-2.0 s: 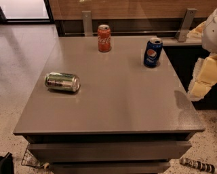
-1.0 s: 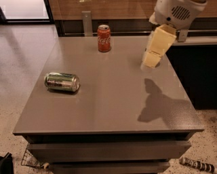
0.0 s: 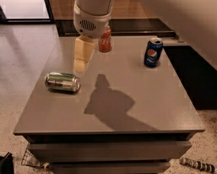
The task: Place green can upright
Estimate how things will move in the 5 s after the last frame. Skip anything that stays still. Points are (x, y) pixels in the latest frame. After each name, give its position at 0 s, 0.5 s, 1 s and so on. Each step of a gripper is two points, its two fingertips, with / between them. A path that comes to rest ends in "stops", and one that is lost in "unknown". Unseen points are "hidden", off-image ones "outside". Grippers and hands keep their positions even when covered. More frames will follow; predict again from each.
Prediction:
robot gripper: (79, 74)/(88, 58) (71, 83)/(76, 62) (67, 85)/(72, 63) (59, 83)/(67, 59) (53, 82)/(68, 51) (52, 90)/(72, 55) (52, 97)/(77, 60) (51, 98)/(73, 64) (51, 100)/(70, 68) (56, 94)/(66, 76) (56, 93)/(64, 77)

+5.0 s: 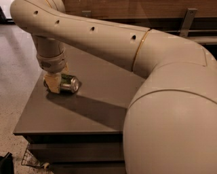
green can: (61, 83) (61, 82) (58, 79) (60, 71) (66, 65) (70, 64) (69, 63) (64, 64) (58, 67) (55, 69) (54, 70)
robot gripper: (56, 93)/(64, 77) (56, 92)/(64, 76) (54, 89)/(62, 73) (56, 81)/(63, 66) (62, 74)/(68, 60) (65, 73)/(71, 58) (63, 71)/(70, 56) (58, 72)/(65, 57) (51, 74)/(59, 59) (46, 75)/(55, 61) (46, 75)/(55, 61)

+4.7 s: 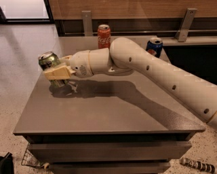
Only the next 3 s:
green can: (54, 70) (54, 70) (56, 71) (58, 73) (60, 75) (59, 75) (62, 75)
robot gripper: (45, 75)/(54, 61) (46, 76)/(55, 62) (47, 77)/(56, 63) (48, 79)/(57, 65) (50, 81)/(59, 66) (48, 84)/(60, 65) (45, 94)/(64, 60)

